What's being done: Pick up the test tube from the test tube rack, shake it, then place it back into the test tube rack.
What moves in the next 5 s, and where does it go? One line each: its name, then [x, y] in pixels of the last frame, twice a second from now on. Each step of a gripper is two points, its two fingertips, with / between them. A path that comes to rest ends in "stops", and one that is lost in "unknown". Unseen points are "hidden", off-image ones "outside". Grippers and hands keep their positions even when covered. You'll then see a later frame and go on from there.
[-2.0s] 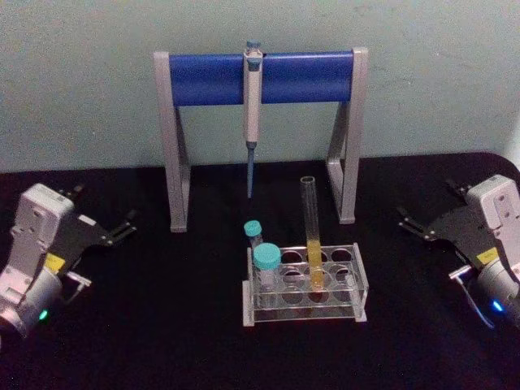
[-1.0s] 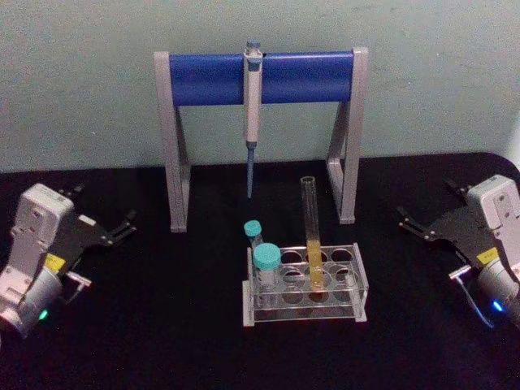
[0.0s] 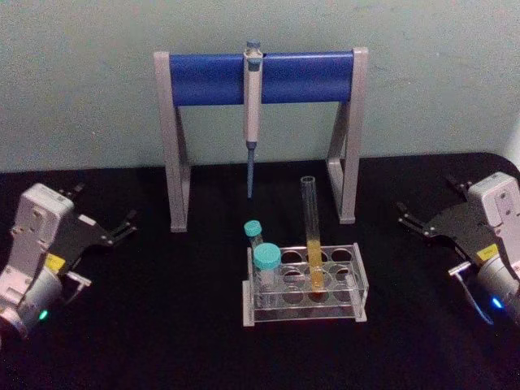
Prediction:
robot's right gripper: [403, 204]/[450, 178] [393, 192]/[440, 165] [342, 188]/[383, 157] [300, 206]/[334, 175] [288, 214]/[321, 183] [288, 215]/[322, 186] [290, 215]/[324, 187] [292, 217]/[326, 188] [292, 216]/[324, 189] [300, 209]/[317, 195] [305, 206]/[314, 199]

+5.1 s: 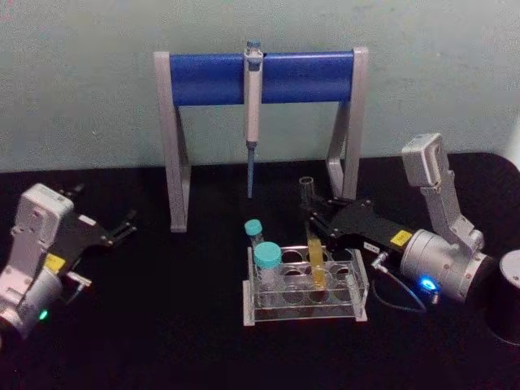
glass test tube with yellow liquid: [314, 238] [314, 238] [320, 215] [341, 171] [355, 160] [347, 164] [336, 184] [362, 182] [369, 172] [339, 172] [343, 192]
robot's right gripper: [305, 206]/[314, 199] [306, 206]/[314, 199] [316, 184]/[324, 177] [345, 140]/[355, 133] [357, 133]/[367, 126] [341, 136]/[351, 128] [327, 156]/[335, 147] [373, 167]/[382, 158] [372, 144]/[381, 137] [337, 138]/[346, 131] [337, 171]/[344, 162]

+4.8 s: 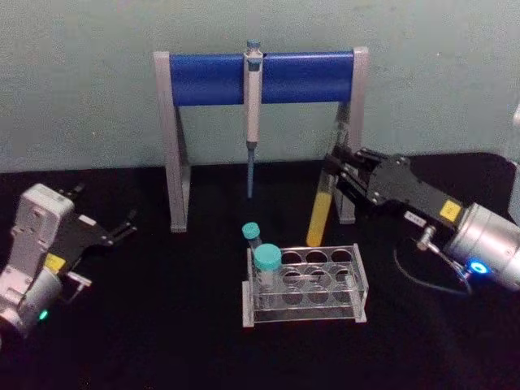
glass test tube with yellow liquid: [327, 184] [366, 203] [364, 177] [324, 174] [318, 190] [337, 179] [348, 171] [328, 175] [327, 189] [327, 198] [323, 206]
robot's right gripper: [330, 153]/[337, 145] [365, 177]/[373, 168] [367, 152]/[375, 144] [324, 147]/[332, 138] [318, 163]/[325, 154] [346, 166]/[354, 156] [346, 143]/[354, 134] [325, 149]/[333, 140] [327, 164]/[334, 155] [327, 173]/[334, 164] [324, 178]/[331, 169]

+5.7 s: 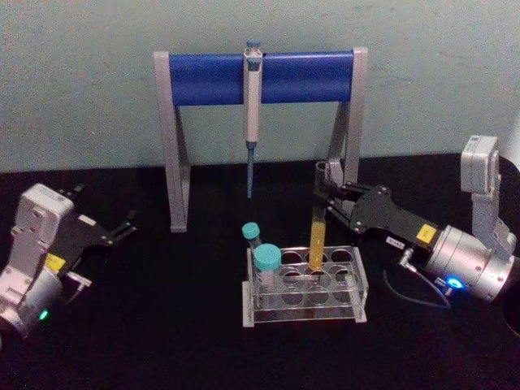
glass test tube with yellow liquid: [318, 218] [317, 224] [316, 231] [314, 237] stops
robot's right gripper: [318, 191]/[325, 183] [315, 199]/[322, 191] [313, 206]/[319, 198] [311, 211]/[317, 203] [309, 214]/[315, 206] [310, 213]/[316, 206] [309, 214]/[316, 206] [302, 219]/[319, 199] [298, 227]/[325, 193] [312, 202]/[345, 168] [376, 169]/[427, 149]

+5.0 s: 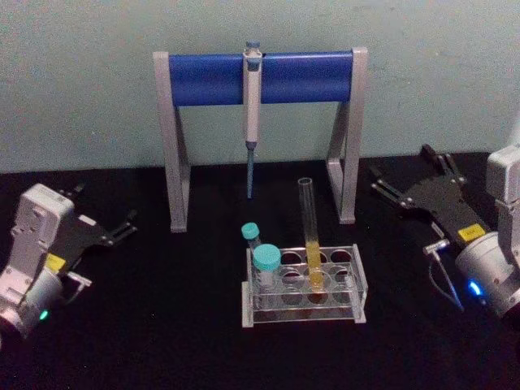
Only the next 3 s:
robot's right gripper: [376, 169]/[427, 149] [386, 206]/[436, 193] stops

